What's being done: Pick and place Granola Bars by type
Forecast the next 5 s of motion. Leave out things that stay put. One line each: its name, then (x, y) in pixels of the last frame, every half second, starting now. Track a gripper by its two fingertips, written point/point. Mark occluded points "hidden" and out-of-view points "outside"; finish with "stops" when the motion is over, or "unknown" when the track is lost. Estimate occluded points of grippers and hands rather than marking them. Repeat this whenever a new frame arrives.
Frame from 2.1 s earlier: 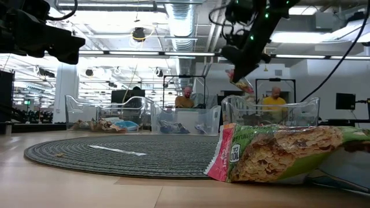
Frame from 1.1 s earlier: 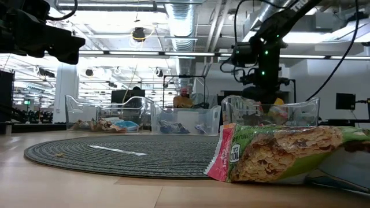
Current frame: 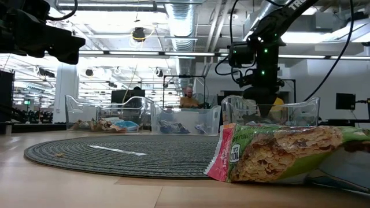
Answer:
granola bar in green and pink wrapper: (315, 155) (315, 155) (315, 155) (315, 155) (315, 155) (315, 155) (313, 156) (303, 153) (277, 80) (204, 28) (213, 40)
robot's right gripper: (265, 116)/(267, 115) (250, 88)/(253, 88) (250, 69)/(253, 72) (246, 88)/(248, 94) (282, 44)/(277, 63) (369, 55)/(337, 96) outside/(349, 159) (353, 155)/(341, 159) (295, 92)/(294, 94) (202, 33)/(202, 34) (211, 46)/(211, 46)

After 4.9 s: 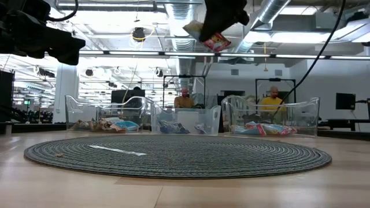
granola bar in green and pink wrapper: (207, 36) (239, 55) (251, 69) (256, 100) (255, 114) (253, 122) (252, 127) stops
robot's right gripper: (206, 42)/(207, 42) (239, 59)/(239, 59) (258, 72)/(258, 72) (258, 104)/(258, 104) (258, 117)/(258, 116) (254, 113)/(257, 111) (265, 78)/(268, 80) (291, 46)/(284, 54) (329, 29)/(313, 36) (334, 28)/(318, 34) (311, 38)/(300, 43)

